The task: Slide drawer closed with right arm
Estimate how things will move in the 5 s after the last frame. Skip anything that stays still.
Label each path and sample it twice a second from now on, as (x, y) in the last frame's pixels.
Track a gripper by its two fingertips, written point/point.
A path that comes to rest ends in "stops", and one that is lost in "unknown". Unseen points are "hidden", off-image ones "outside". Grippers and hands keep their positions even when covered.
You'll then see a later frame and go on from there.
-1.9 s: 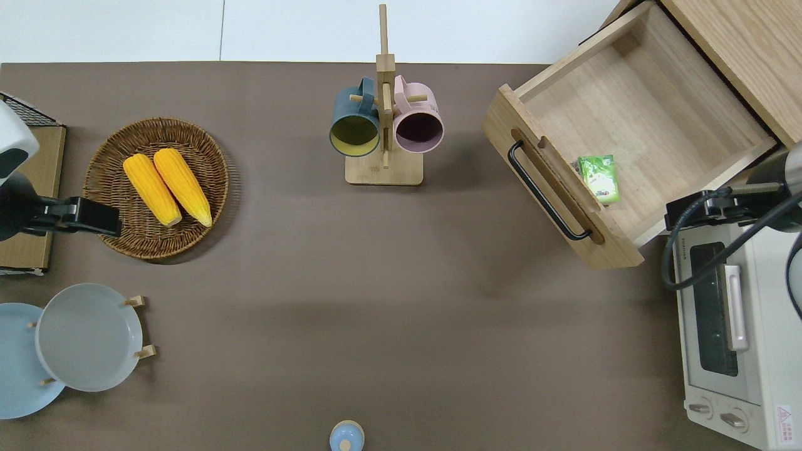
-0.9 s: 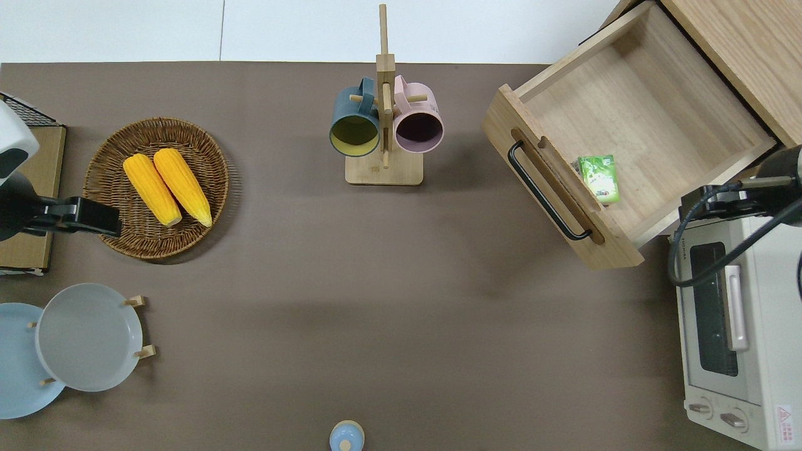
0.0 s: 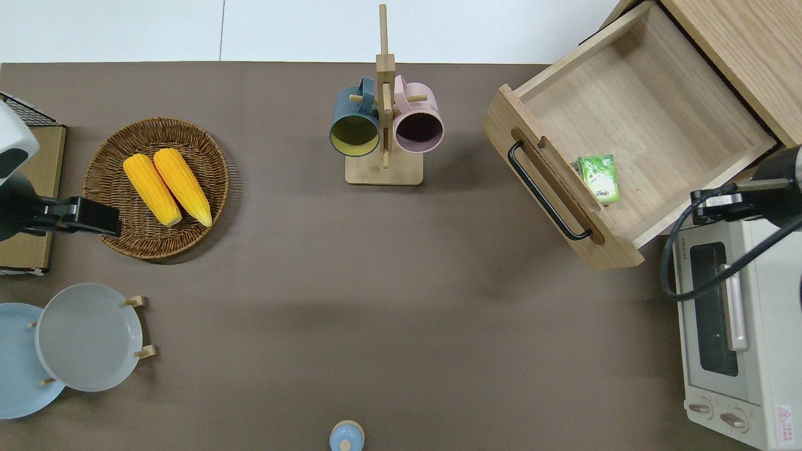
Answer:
wooden drawer with black handle: (624, 140) (624, 140) (624, 140) (624, 140) (624, 140) (624, 140) (624, 140) (624, 140) (631, 135) (653, 119) (681, 100)
right gripper: (693, 198)/(695, 218) (610, 210)/(612, 232) (526, 215)/(523, 233) (511, 210)/(519, 228) (509, 200)/(519, 217) (513, 196)/(523, 212) (517, 192)/(527, 207) (526, 185)/(536, 200) (542, 173)/(552, 188) (568, 155)/(578, 170) (599, 136)/(609, 151)

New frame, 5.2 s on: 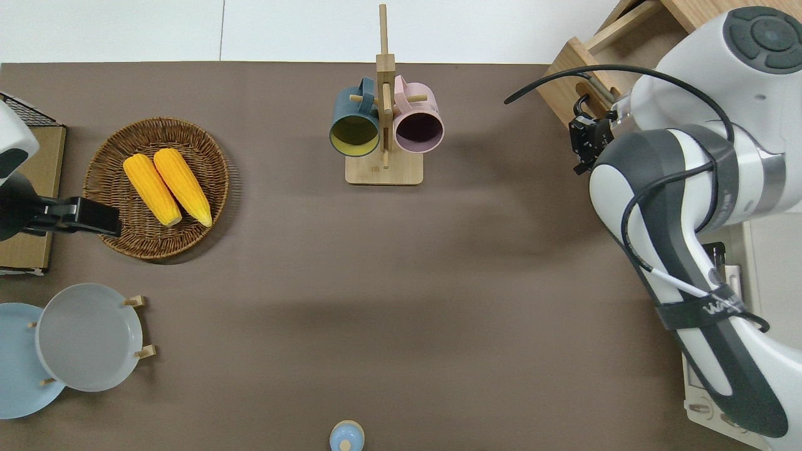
wooden drawer with black handle: (692, 93) (716, 76) (731, 66) (745, 56) (752, 51) stops
right gripper: (610, 129)/(620, 144) (637, 116)/(647, 131) (656, 108)/(666, 123) (674, 101)/(684, 116) (683, 98)/(693, 113) (683, 98)/(693, 113) (653, 110)/(662, 127) (623, 133)/(629, 152) (632, 189)/(634, 208) (680, 216)/(683, 232) (689, 206)/(692, 223)

